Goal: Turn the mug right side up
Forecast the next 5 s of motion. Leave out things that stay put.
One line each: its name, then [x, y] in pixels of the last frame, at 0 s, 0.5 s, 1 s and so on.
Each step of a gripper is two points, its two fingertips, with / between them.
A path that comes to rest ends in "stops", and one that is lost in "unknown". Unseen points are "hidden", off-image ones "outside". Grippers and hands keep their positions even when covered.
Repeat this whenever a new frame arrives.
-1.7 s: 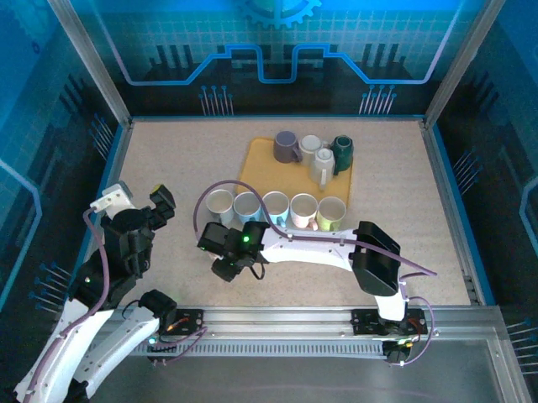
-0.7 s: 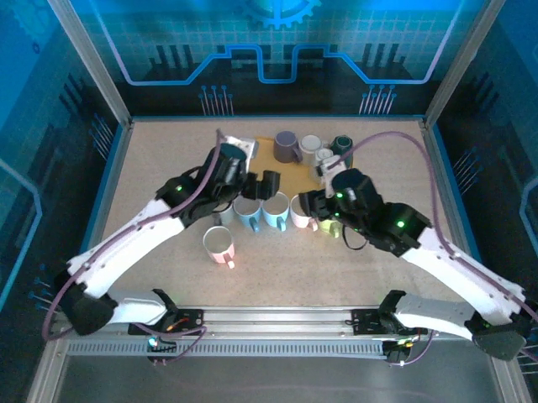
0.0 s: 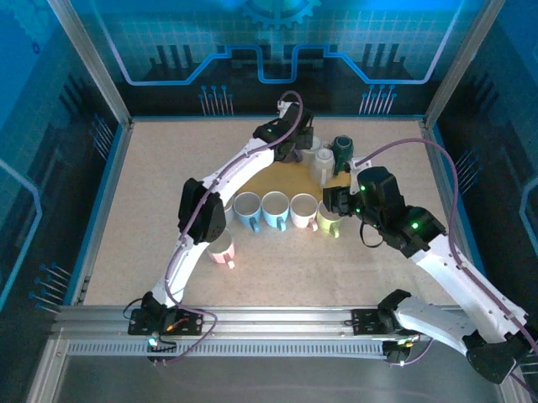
purple mug: [287, 147] [284, 148] [282, 148] [279, 149] [277, 149] [277, 148] [272, 140] [265, 136] [260, 135] [256, 134] [252, 145]
robot's left gripper: [274, 131]/[303, 132] [271, 137]/[298, 134] [266, 140]/[293, 136] [259, 142]/[284, 138] [259, 139]/[282, 135] [261, 140]/[282, 136] [258, 142]/[278, 137] [254, 101]/[267, 88] [240, 119]/[244, 119] [238, 123]/[239, 130] [243, 133]/[244, 141]
robot's right gripper: [329, 182]/[348, 183] [332, 181]/[351, 182] [330, 182]/[349, 184] [327, 185]/[346, 187] [325, 185]/[344, 187] [328, 185]/[346, 186] [325, 187]/[342, 187] [320, 193]/[334, 193] [288, 186]/[290, 194] [271, 156]/[265, 167] [261, 156]/[259, 161]

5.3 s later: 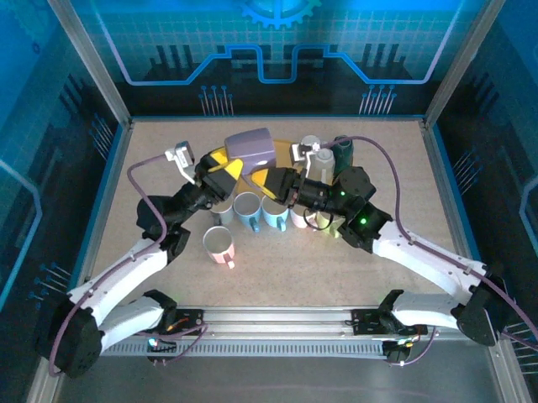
purple mug: [250, 153] [267, 194] [266, 238] [268, 251] [262, 254] [254, 254] [249, 251] stops
robot's left gripper: [237, 145]/[238, 157] [199, 174]/[213, 185] [172, 194]/[204, 199] [172, 205]/[205, 210] [172, 205]/[204, 210] [173, 205]/[205, 210] [174, 205]/[205, 210] [175, 205]/[206, 210] [175, 205]/[207, 210] [176, 205]/[207, 210] [181, 203]/[213, 205]
robot's right gripper: [257, 168]/[257, 171] [279, 201]/[281, 202] [281, 253]/[285, 251] [282, 262]/[285, 260] [273, 262]/[276, 260] [264, 263]/[267, 261] [257, 261]/[262, 258] [255, 259]/[265, 254] [252, 260]/[265, 254] [251, 262]/[268, 253] [257, 247]/[277, 235]

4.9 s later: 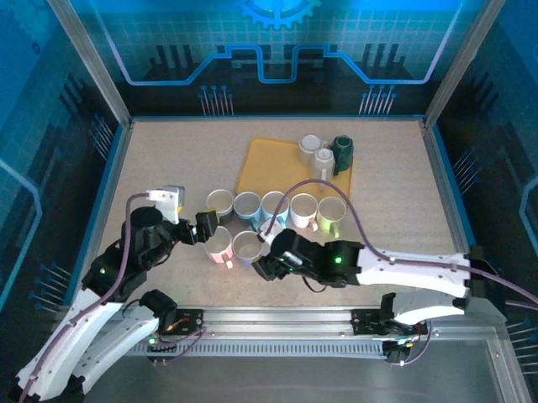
white faceted mug: [322, 166] [322, 166] [322, 166] [322, 166] [322, 166] [322, 167] [316, 170] [303, 129] [248, 162] [220, 189] [224, 195]
robot's left gripper: [180, 204]/[212, 208] [195, 191]/[227, 190] [258, 160]/[290, 160] [304, 141]/[334, 144] [308, 156]/[336, 160] [313, 155]/[334, 159] [307, 160]/[327, 163] [288, 118]/[313, 120] [202, 146]/[222, 143] [204, 182]/[214, 185] [210, 185]/[215, 189]
robot's right gripper: [254, 252]/[274, 239] [270, 235]/[291, 224] [336, 185]/[357, 190] [354, 183]/[375, 191] [352, 186]/[373, 193] [349, 191]/[370, 198] [350, 191]/[370, 197] [344, 189]/[362, 194] [301, 194]/[315, 196] [268, 207]/[276, 209] [249, 215]/[250, 218]

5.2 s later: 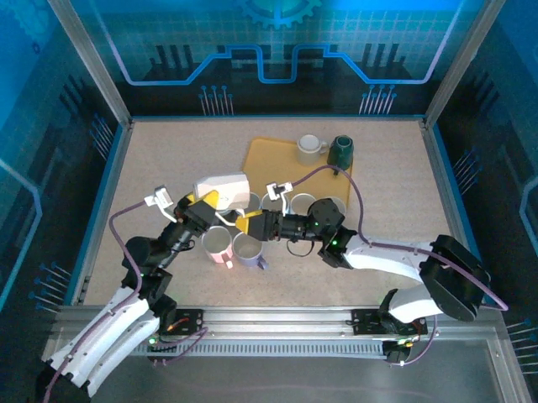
white faceted mug: [223, 194] [220, 193] [244, 208] [268, 223] [293, 238] [288, 247] [282, 246] [279, 244] stops
robot's left gripper: [209, 184]/[213, 189] [208, 186]/[212, 192] [211, 188]/[217, 197] [186, 190]/[201, 194] [179, 204]/[207, 208] [177, 206]/[207, 211] [178, 206]/[208, 212] [178, 206]/[208, 212] [178, 206]/[208, 212] [179, 206]/[209, 211] [183, 206]/[214, 211]
robot's right gripper: [240, 215]/[239, 217] [232, 208]/[231, 209] [234, 209]/[234, 210] [270, 217]/[273, 216] [302, 247]/[306, 245] [297, 258]/[301, 255] [289, 253]/[293, 251] [285, 251]/[291, 248] [280, 253]/[290, 247] stops

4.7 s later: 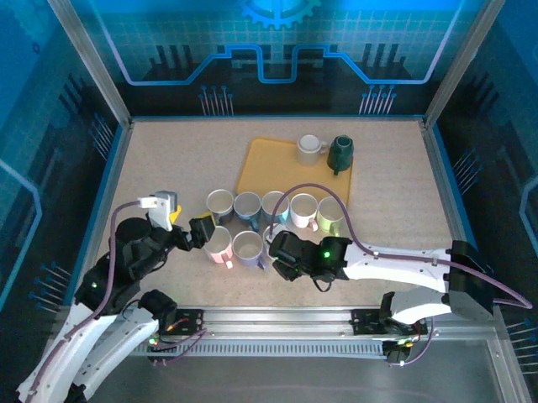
white mug with red interior: [310, 150] [310, 150] [310, 150] [310, 150] [310, 150] [310, 150] [308, 150] [301, 153] [291, 159] [280, 166] [271, 174]
robot's left gripper: [179, 207]/[210, 212] [184, 195]/[215, 194] [228, 169]/[260, 163] [276, 134]/[305, 128] [296, 143]/[324, 147] [296, 146]/[322, 151] [292, 141]/[317, 143] [291, 143]/[313, 145] [285, 129]/[308, 129] [272, 123]/[293, 130] [252, 157]/[274, 184]
robot's right gripper: [276, 257]/[289, 250] [283, 239]/[299, 232] [319, 198]/[335, 199] [335, 190]/[352, 194] [340, 188]/[358, 192] [338, 188]/[355, 192] [335, 188]/[353, 192] [335, 188]/[353, 192] [337, 184]/[354, 187] [332, 182]/[347, 181] [313, 179]/[318, 192]

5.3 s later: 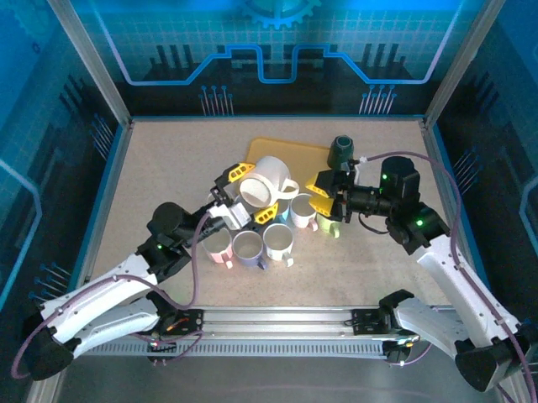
white mug with red interior: [266, 181] [270, 186] [266, 182] [272, 187] [294, 209] [314, 238] [315, 247] [318, 255] [315, 254] [312, 252] [310, 251]
robot's left gripper: [254, 165]/[275, 196] [257, 170]/[278, 200] [257, 169]/[278, 198] [251, 169]/[276, 203] [206, 179]/[235, 215] [190, 186]/[224, 206] [195, 188]/[228, 207] stops
robot's right gripper: [308, 177]/[309, 194] [305, 172]/[301, 190] [289, 178]/[287, 190] [285, 183]/[284, 184] [317, 200]/[318, 200] [324, 247]/[326, 245] [325, 259]/[327, 257] [322, 266]/[324, 265] [315, 265]/[317, 264] stops

